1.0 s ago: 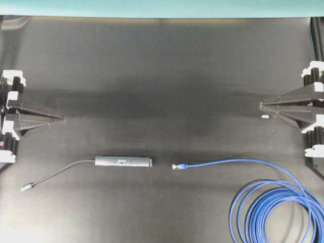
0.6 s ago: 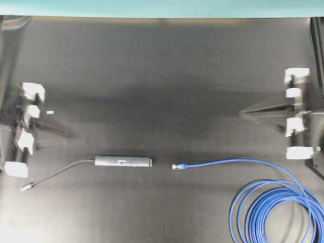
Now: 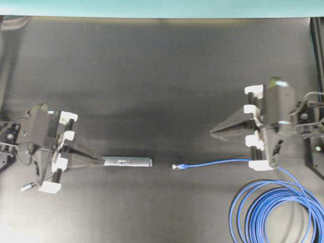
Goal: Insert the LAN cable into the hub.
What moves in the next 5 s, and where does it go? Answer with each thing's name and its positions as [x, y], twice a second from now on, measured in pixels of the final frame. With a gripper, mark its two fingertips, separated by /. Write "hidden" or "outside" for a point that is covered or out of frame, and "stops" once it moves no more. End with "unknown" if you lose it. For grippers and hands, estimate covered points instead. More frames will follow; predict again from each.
grey USB hub: [124, 161] [124, 161] [123, 161] [122, 160] [119, 165] [120, 169] [119, 169] [119, 169] [120, 168] [122, 165] [124, 162]
robot's left gripper: [109, 154]/[108, 162] [120, 140]/[118, 167] [133, 151]/[131, 178] [131, 158]/[131, 169] [135, 158]/[133, 170] [136, 162]/[135, 174] [135, 162]/[134, 174] [135, 162]/[134, 174] [138, 160]/[137, 172] [140, 154]/[139, 166] [140, 155]/[139, 167]
robot's right gripper: [211, 137]/[210, 127] [211, 159]/[209, 127] [209, 160]/[207, 128] [211, 167]/[209, 135] [193, 181]/[191, 153] [180, 176]/[179, 150] [181, 173]/[181, 156] [181, 170]/[181, 162] [171, 169]/[172, 160] [164, 169]/[165, 161] [161, 163]/[162, 154]

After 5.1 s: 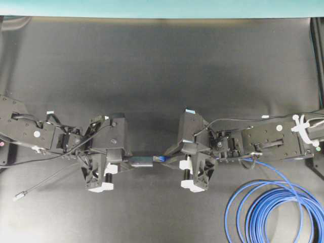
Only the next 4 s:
grey USB hub: [124, 161] [125, 160] [127, 161] [128, 162] [130, 162] [132, 160] [133, 158] [131, 156] [131, 155]
robot's left gripper: [140, 155]/[140, 167] [141, 153]/[140, 165] [144, 154]/[144, 166] [147, 155]/[146, 167] [148, 155]/[148, 167] [153, 151]/[153, 164] [154, 151]/[153, 163] [151, 149]/[151, 161] [148, 143]/[147, 165]
robot's right gripper: [161, 163]/[162, 155] [161, 165]/[161, 157] [160, 166]/[160, 157] [159, 166]/[160, 158] [158, 167]/[159, 158] [157, 164]/[158, 156] [157, 164]/[158, 155] [156, 163]/[157, 150] [152, 172]/[155, 140]

